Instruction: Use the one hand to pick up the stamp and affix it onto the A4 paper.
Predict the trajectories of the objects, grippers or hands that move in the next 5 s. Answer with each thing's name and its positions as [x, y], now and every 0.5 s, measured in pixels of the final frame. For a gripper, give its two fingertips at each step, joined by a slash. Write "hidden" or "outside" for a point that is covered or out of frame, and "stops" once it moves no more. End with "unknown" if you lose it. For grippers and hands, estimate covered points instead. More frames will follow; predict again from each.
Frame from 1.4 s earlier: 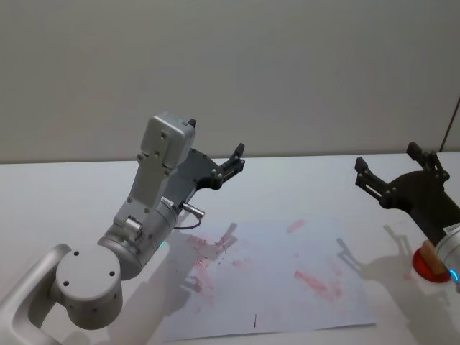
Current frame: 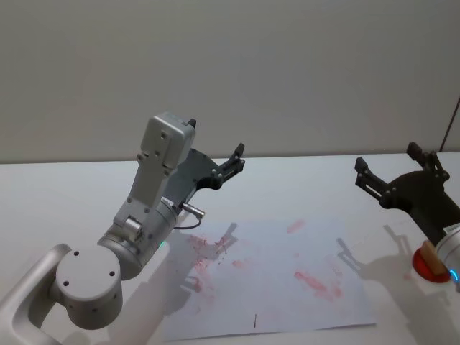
wooden stamp: [435, 257] [435, 257] [435, 257] [435, 257] [435, 257] [435, 257] [435, 257] [434, 256] [432, 256] [425, 248] [397, 237]
robot's right gripper: [359, 165]/[407, 150] [359, 165]/[407, 150] [372, 172]/[421, 158] [410, 198]/outside [421, 233]/outside [426, 257]/outside [411, 258]/[459, 249] [407, 252]/[445, 242] [415, 248]/[432, 243] [417, 246]/[427, 243] [395, 225]/[405, 220]

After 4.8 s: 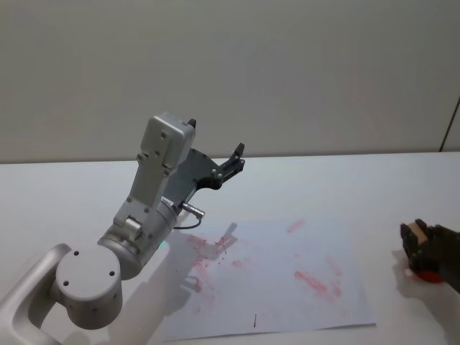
wooden stamp: [417, 238] [367, 236] [318, 234] [293, 252] [286, 256] [302, 229] [323, 195] [369, 200] [420, 215] [433, 231] [435, 244]
robot's right gripper: [407, 233]/[417, 230] [365, 214]/[374, 209] [309, 228]/[317, 221] [280, 252]/[286, 246] [275, 259]/[281, 252] [269, 239]/[276, 232] [303, 186]/[311, 181] [366, 190]/[375, 186] [407, 209]/[417, 204] [420, 224]/[430, 220] [422, 237]/[432, 233]

